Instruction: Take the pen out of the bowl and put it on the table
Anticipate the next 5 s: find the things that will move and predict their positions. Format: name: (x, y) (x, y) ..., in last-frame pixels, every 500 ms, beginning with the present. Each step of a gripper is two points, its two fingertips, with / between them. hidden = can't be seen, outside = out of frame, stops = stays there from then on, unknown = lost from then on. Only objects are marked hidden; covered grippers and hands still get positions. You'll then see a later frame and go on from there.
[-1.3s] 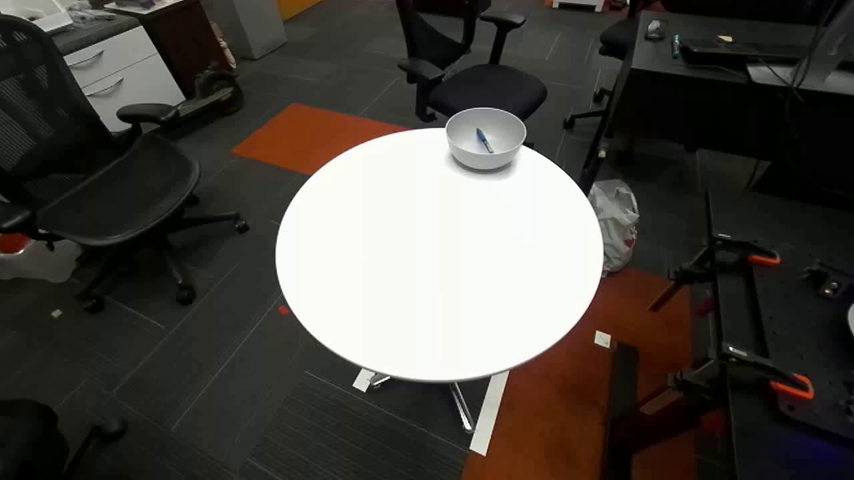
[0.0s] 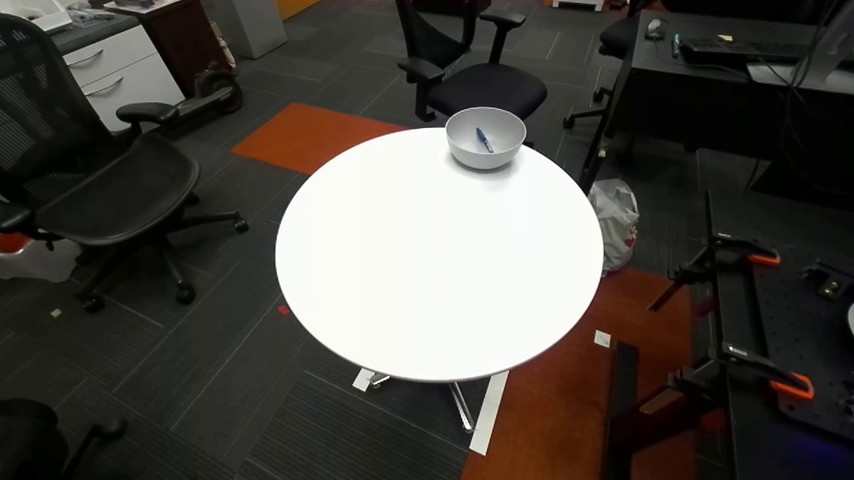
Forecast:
blue pen: (484, 141) (484, 141) (484, 141) (484, 141) (484, 141) (484, 141) (485, 142) (480, 124) (461, 122) (435, 130) (409, 139)
gripper: outside (527, 43)/(487, 53) (505, 80)/(467, 89) (497, 110)/(461, 119) (500, 130)/(464, 140) (501, 140)/(472, 148) (491, 146)/(482, 148) (483, 133)/(479, 134) (459, 80)/(453, 80) (423, 89)/(417, 89) (406, 132)/(399, 132)

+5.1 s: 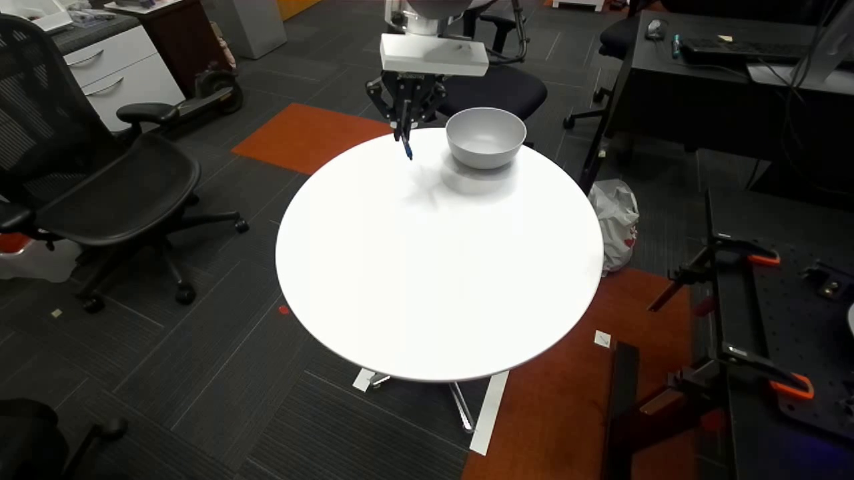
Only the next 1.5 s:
blue pen: (406, 140) (404, 156) (402, 172) (400, 187)
gripper: (404, 137)/(398, 137) (400, 163)/(395, 163) (400, 166)/(389, 167) (408, 160)/(373, 162)

